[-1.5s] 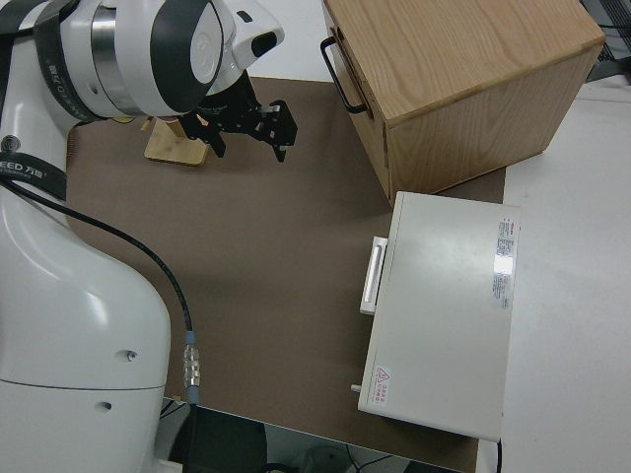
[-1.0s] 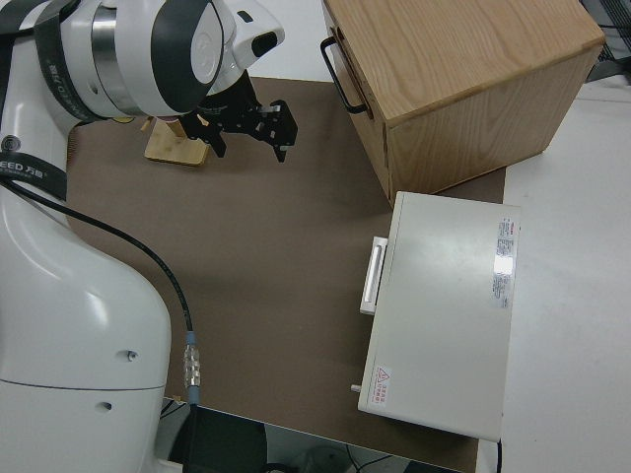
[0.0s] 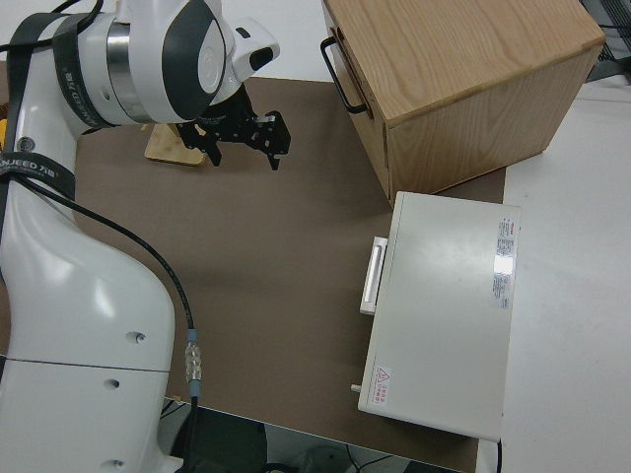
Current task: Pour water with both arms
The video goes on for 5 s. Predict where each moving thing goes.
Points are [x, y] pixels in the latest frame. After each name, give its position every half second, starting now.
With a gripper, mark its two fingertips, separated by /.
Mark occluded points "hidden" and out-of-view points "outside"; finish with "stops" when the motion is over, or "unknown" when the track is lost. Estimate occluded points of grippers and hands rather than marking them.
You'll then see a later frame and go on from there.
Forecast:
black robot gripper: [217, 165]/[275, 169] [196, 165]/[249, 166] [174, 166]/[223, 164] [165, 155]/[210, 151] [163, 135]/[205, 130] [161, 117]/[200, 113] [160, 108]/[197, 105] [162, 101]/[193, 99] [169, 99]/[190, 97] [175, 98]/[188, 96] [181, 97]/[190, 95]

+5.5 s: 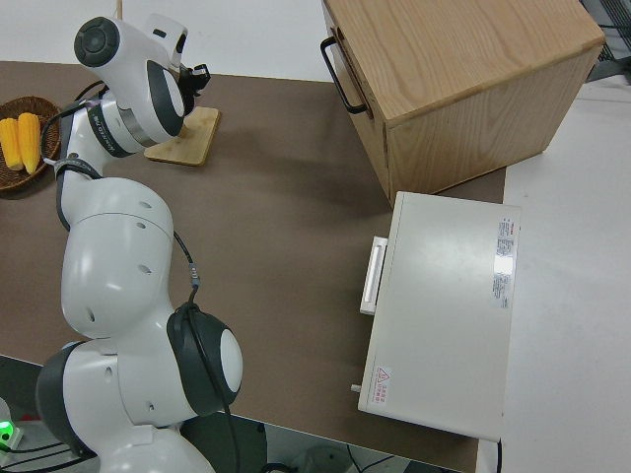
pink mug: [181, 93] [194, 92] [206, 91] [220, 123] [205, 152] [149, 179] [93, 205] [71, 220] stops
black robot gripper: [185, 96]/[195, 94] [197, 92]/[208, 91] [209, 89]/[220, 88] [221, 118]/[235, 118] [207, 148]/[221, 150] [152, 179]/[164, 183] [98, 210]/[107, 216] [71, 227]/[80, 234] [66, 226]/[78, 234] [64, 212]/[84, 225] [109, 189]/[142, 202]

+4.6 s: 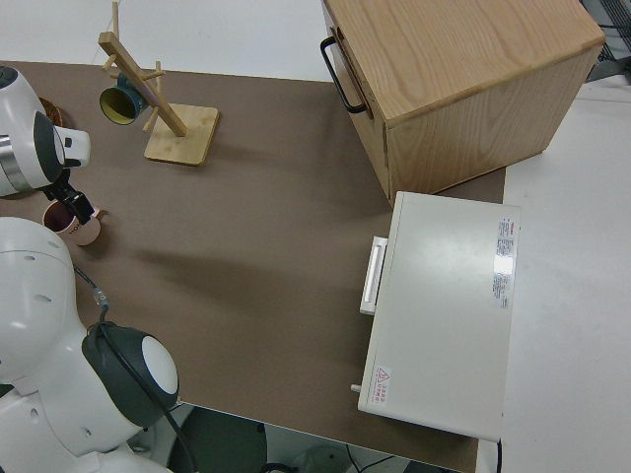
black robot gripper: [63, 209]/[85, 223] [120, 184]/[156, 197] [173, 161]/[221, 174] [196, 156]/[248, 167] [219, 151]/[275, 159] [230, 148]/[289, 154] [228, 146]/[286, 151] stops

